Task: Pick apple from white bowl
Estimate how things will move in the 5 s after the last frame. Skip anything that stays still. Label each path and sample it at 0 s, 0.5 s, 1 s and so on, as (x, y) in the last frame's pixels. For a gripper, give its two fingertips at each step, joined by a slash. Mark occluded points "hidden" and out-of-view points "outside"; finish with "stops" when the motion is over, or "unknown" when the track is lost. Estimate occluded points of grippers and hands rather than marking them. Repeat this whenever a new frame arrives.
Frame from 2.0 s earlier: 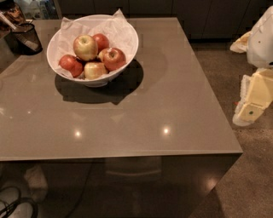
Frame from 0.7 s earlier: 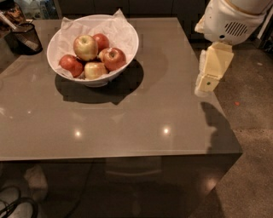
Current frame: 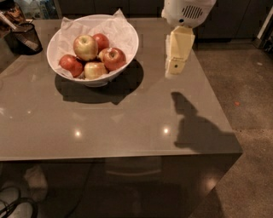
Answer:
robot gripper with yellow fingers: (171, 76)/(170, 56) (162, 73)/(161, 53) (148, 64)/(148, 45) (143, 61)/(141, 43) (134, 59)/(132, 41) (126, 57)/(127, 39) (119, 55)/(121, 39) (117, 57)/(120, 40) (111, 59)/(116, 43) (106, 62)/(111, 45) (102, 64)/(108, 47)

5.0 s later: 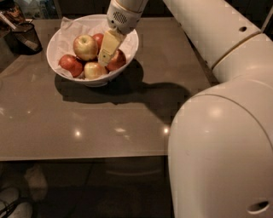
robot gripper with yellow fingers: (102, 64)/(108, 47) (102, 65)/(107, 48) (104, 67)/(110, 50) (106, 69)/(112, 51) (107, 69)/(113, 52) (108, 69)/(114, 52) (108, 68)/(115, 51) (107, 67)/(115, 51) (106, 67)/(115, 52) (106, 66)/(115, 54) (106, 67)/(116, 55)

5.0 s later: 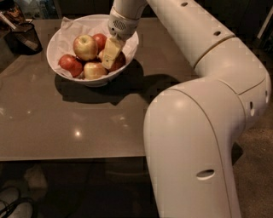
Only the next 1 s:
red apple: (114, 60) (115, 55) (114, 47)
robot gripper with yellow fingers: (106, 67)/(116, 55) (107, 61)/(117, 50) (105, 53)/(115, 42)

